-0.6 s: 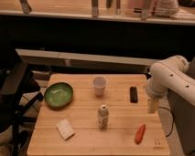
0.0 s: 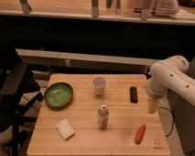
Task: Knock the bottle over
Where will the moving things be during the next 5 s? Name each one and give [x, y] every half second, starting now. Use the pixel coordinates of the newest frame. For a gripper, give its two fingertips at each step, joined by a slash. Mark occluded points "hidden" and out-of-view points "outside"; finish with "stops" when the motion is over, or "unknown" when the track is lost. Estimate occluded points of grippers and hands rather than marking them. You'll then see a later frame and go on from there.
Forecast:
robot's right gripper: [150, 112]/[145, 90] [150, 112]/[145, 90] [150, 112]/[145, 90] [145, 115]/[139, 93] [141, 116]/[133, 94] [140, 116]/[131, 94] [138, 117]/[129, 95] [136, 115]/[128, 96] [133, 111]/[128, 99] [130, 107]/[129, 105] [118, 108]/[116, 106]

